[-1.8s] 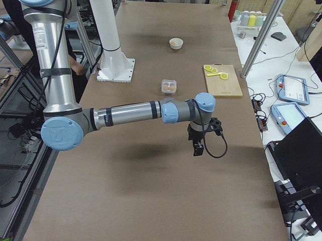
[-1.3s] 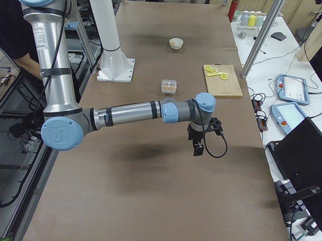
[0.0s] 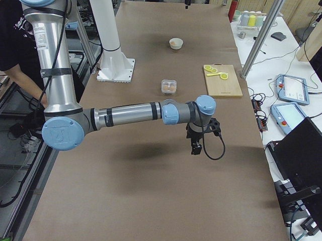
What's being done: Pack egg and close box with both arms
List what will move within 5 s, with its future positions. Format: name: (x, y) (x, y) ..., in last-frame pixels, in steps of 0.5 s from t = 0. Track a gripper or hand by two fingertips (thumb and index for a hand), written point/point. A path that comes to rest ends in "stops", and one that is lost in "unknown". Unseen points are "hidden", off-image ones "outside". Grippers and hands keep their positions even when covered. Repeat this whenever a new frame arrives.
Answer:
robot's left gripper: (190, 6)/(187, 9) (189, 21)/(185, 24) (183, 31)/(178, 33) (179, 36)/(174, 38) (177, 39)/(172, 41) (174, 42)/(170, 43) stops

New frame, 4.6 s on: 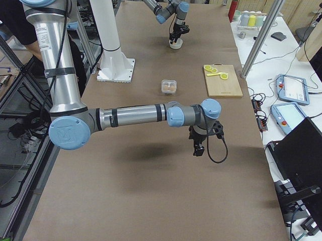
brown egg: (173, 44) (174, 43) (175, 42) (176, 42) (181, 39) (184, 42) (187, 50) (182, 58) (173, 66) (169, 71) (166, 75)
human hand on the left: outside outside outside (82, 74)/(80, 79) outside outside outside outside outside outside (46, 104)/(47, 109)
robot's left gripper: (175, 43)/(171, 45) (175, 43)/(171, 45) (175, 44)/(172, 45) (176, 43)/(173, 44) (182, 39)/(178, 40) (187, 39)/(184, 40) (191, 50)/(189, 50) (185, 60)/(182, 60) (175, 67)/(172, 67) (169, 73)/(166, 72) (167, 77)/(164, 77)
robot's right gripper: (191, 140)/(195, 155) (191, 140)/(195, 155) (191, 140)/(195, 155) (191, 140)/(195, 155) (190, 138)/(194, 153) (189, 138)/(193, 153) (188, 137)/(192, 153) (188, 138)/(191, 153) (186, 140)/(190, 155) (185, 142)/(188, 157) (185, 143)/(188, 158)

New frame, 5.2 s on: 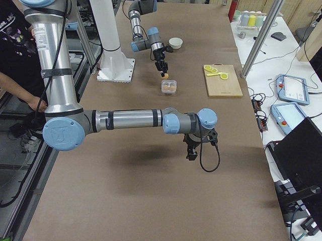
brown egg: (165, 76) (167, 76) (169, 76) (170, 76) (172, 76) (173, 77) (172, 83) (172, 84) (172, 84) hidden hidden
human hand on the left: (46, 104)/(47, 109) (43, 79)/(45, 84) (39, 54)/(44, 59) (37, 34)/(43, 39) (37, 36)/(43, 41) (37, 37)/(43, 42) (37, 37)/(43, 43) (38, 39)/(44, 44) (38, 41)/(45, 46) (40, 42)/(47, 45) (41, 42)/(49, 45)
human hand on the right: (35, 31)/(39, 35) (35, 30)/(40, 34) (35, 29)/(40, 33) (35, 29)/(40, 32) (36, 30)/(41, 33) (36, 30)/(41, 33) (37, 30)/(42, 34) (37, 32)/(42, 34) (38, 33)/(43, 35) (41, 35)/(45, 37) (43, 36)/(46, 38)
robot's left gripper: (167, 77)/(164, 77) (165, 79)/(162, 79) (166, 79)/(163, 79) (173, 76)/(170, 77) (176, 75)/(173, 75) (175, 77)/(172, 77) (174, 77)/(171, 78) (174, 76)/(169, 77) (176, 73)/(171, 73) (188, 56)/(184, 56) (200, 31)/(197, 31)
robot's right gripper: (185, 143)/(188, 158) (186, 141)/(189, 157) (187, 140)/(190, 155) (187, 139)/(191, 155) (188, 138)/(191, 153) (188, 138)/(191, 153) (187, 138)/(191, 153) (188, 138)/(191, 153) (192, 131)/(197, 146) (197, 116)/(203, 130) (190, 98)/(197, 110)

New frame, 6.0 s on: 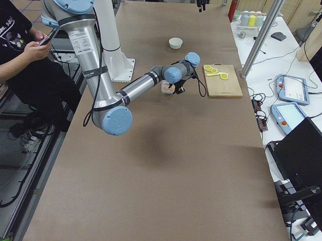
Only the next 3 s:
robot's left gripper: (204, 10)/(200, 12) (203, 9)/(199, 12) (202, 9)/(198, 12) (202, 6)/(199, 9) (198, 1)/(195, 4) outside outside
robot's right gripper: (169, 87)/(173, 92) (168, 82)/(172, 87) (166, 81)/(171, 87) (177, 82)/(184, 92) (191, 98)/(198, 110) (197, 107)/(202, 120) (198, 116)/(203, 130)

